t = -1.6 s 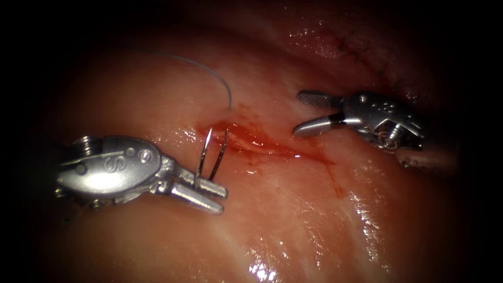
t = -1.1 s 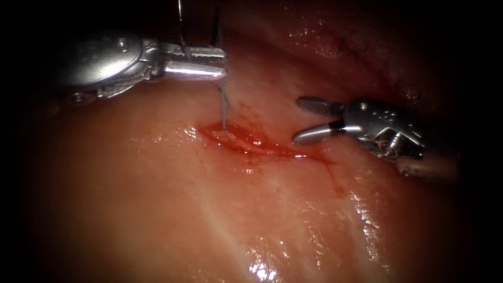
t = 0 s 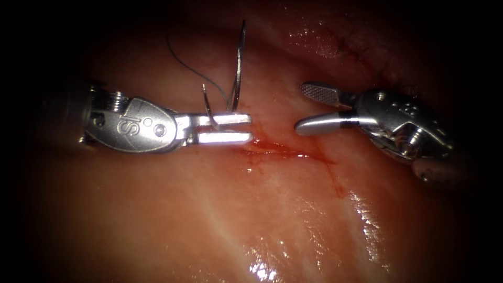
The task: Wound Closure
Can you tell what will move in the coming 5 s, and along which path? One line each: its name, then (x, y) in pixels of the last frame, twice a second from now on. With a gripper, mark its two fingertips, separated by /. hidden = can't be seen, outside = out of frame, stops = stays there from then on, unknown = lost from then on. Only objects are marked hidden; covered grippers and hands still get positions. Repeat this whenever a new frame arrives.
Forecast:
curved suture needle: (226, 93) (231, 104) (237, 115) (242, 126) (250, 125) (259, 124) (258, 131) (253, 145) (251, 143) (256, 123) (254, 105)
blue-grey suture thread: (215, 67) (218, 66) (222, 65) (225, 64) (226, 64) (227, 63) (226, 60) (222, 60) (221, 59) (216, 58) (209, 63)
left gripper: (250, 119)/(251, 138) (255, 132)/(256, 149) (260, 145)/(260, 161) (266, 158)/(265, 173) (255, 147)/(248, 204) (244, 137)/(231, 234) (213, 126)/(204, 194) (211, 133)/(210, 145) (232, 129)/(232, 137) (237, 122)/(237, 128) (238, 124)/(237, 130)
right gripper: (303, 87)/(296, 128) (280, 90)/(273, 124) (257, 94)/(249, 119) (234, 97)/(226, 115) (240, 99)/(235, 110) (246, 102)/(244, 105) (247, 100)/(245, 106) (241, 100)/(239, 110) (240, 93)/(238, 105) (249, 73)/(245, 85) (247, 55)/(242, 67)

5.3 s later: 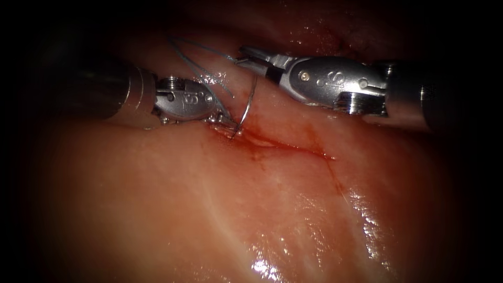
curved suture needle: (248, 98) (245, 97) (239, 112) (240, 108) (238, 109) (237, 110) (237, 112) (237, 113) (237, 113) stops
blue-grey suture thread: (204, 67) (197, 69) (193, 81) (193, 79) (193, 80) (194, 81) (194, 82) (194, 83) (194, 82) (196, 77) (198, 73)
left gripper: (239, 127)/(237, 134) (240, 128)/(238, 134) (240, 130)/(237, 136) (240, 130)/(237, 136) (239, 131)/(237, 137) (236, 131)/(234, 138) (222, 128)/(218, 139) (204, 128)/(200, 141) (191, 144)/(188, 157) (194, 167)/(191, 177) (196, 171)/(194, 180)
right gripper: (240, 49)/(236, 61) (235, 48)/(231, 61) (227, 67)/(222, 80) (227, 64)/(222, 77) (228, 67)/(223, 80) (228, 70)/(224, 82) (231, 72)/(226, 84) (232, 73)/(227, 85) (232, 72)/(227, 85) stops

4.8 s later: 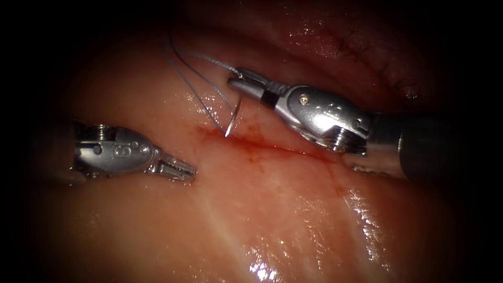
curved suture needle: (235, 116) (233, 117) (230, 119) (228, 121) (225, 126) (223, 130) (217, 142) (213, 145) (215, 146) (219, 147) (218, 154)
right gripper: (235, 70)/(228, 81) (232, 71)/(226, 81) (228, 71)/(224, 80) (225, 75)/(221, 83) (222, 83)/(218, 91) (219, 92)/(215, 99) (211, 109)/(208, 116) (207, 116)/(200, 135) (205, 99)/(199, 114) (206, 88)/(202, 97) (208, 96)/(204, 104)

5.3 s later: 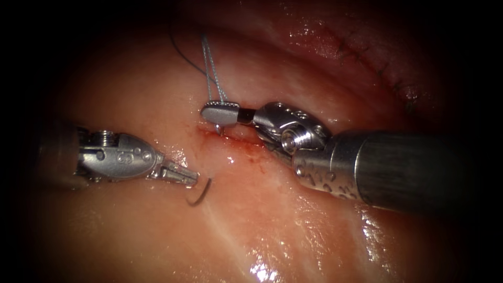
curved suture needle: (214, 161) (214, 157) (215, 154) (216, 155) (212, 160) (194, 162) (167, 127) (155, 67) hidden hidden (130, 28)
blue-grey suture thread: (207, 73) (219, 77) (224, 79) (224, 80) (222, 85) (218, 93) (210, 101) (208, 90) (214, 72) (212, 77) (215, 81)
left gripper: (197, 176)/(194, 185) (194, 143)/(186, 198) (205, 142)/(193, 211) (218, 163)/(209, 201) (218, 178)/(212, 193) (199, 179)/(194, 192) (177, 138)/(173, 153) (171, 76)/(168, 94) outside outside (147, 38)/(148, 54)
right gripper: (205, 105)/(201, 112) (237, 105)/(232, 129) (267, 106)/(261, 138) (285, 112)/(279, 144) (294, 118)/(287, 148) (296, 121)/(290, 150) (296, 122)/(293, 151) (300, 120)/(296, 151) (303, 117)/(294, 157) (279, 125)/(265, 171) (229, 130)/(211, 172)

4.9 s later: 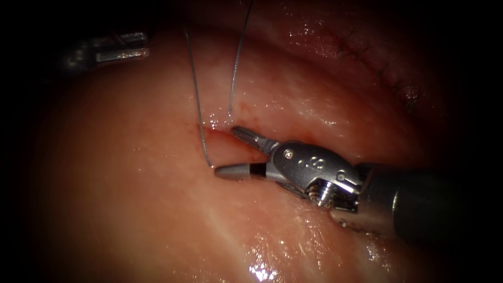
curved suture needle: (130, 28) (129, 32) (111, 25) (102, 22) (102, 59) (104, 105) (106, 141) hidden hidden hidden (67, 75)
blue-grey suture thread: (215, 81) (213, 83) (209, 85) (208, 84) (206, 111) (204, 144) (203, 154) (205, 88) (205, 92) (210, 115) (215, 137)
left gripper: (147, 37)/(149, 53) (145, 42)/(147, 57) (126, 30)/(129, 46) (118, 28)/(120, 44) (120, 66)/(121, 84) (123, 113)/(123, 132) (125, 152)/(124, 171) outside outside outside (65, 82)/(67, 98)
right gripper: (233, 130)/(215, 171) (217, 134)/(199, 174) (211, 145)/(193, 185) (198, 157)/(188, 178) (196, 193)/(189, 207) (197, 236)/(192, 247) (206, 255)/(200, 273) (237, 186)/(221, 237) (230, 154)/(215, 196) (243, 199)/(233, 227) (255, 244)/(250, 259)

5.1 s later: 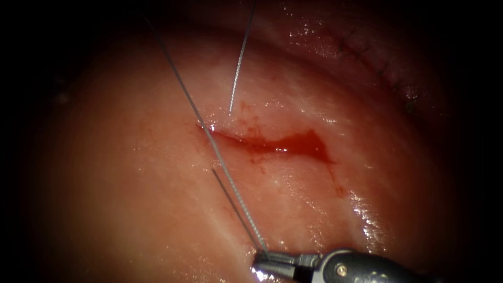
curved suture needle: (67, 75) (68, 75) (70, 79) (73, 83) (84, 100) (108, 136) (93, 122) (76, 97) (84, 97) (124, 127) (119, 134)
blue-grey suture thread: (216, 141) (192, 154) (216, 125) (241, 96) (266, 91) (292, 122) (303, 144) (306, 142) (309, 129) (303, 123) (297, 121)
left gripper: (65, 82)/(67, 98) (69, 80)/(72, 97) (74, 84)/(77, 101) (79, 89)/(83, 105) (94, 108)/(97, 124) (124, 149)/(125, 167) (100, 133)/(100, 152) (75, 106)/(76, 125) (85, 105)/(87, 124) (140, 140)/(142, 160) (138, 145)/(137, 165)
right gripper: (258, 253)/(254, 265) outside outside outside (234, 168)/(221, 204) (306, 237)/(301, 252) (343, 259)/(333, 279) (377, 244)/(365, 281) (419, 219)/(409, 266) (430, 167)/(416, 204) (278, 137)/(260, 189)

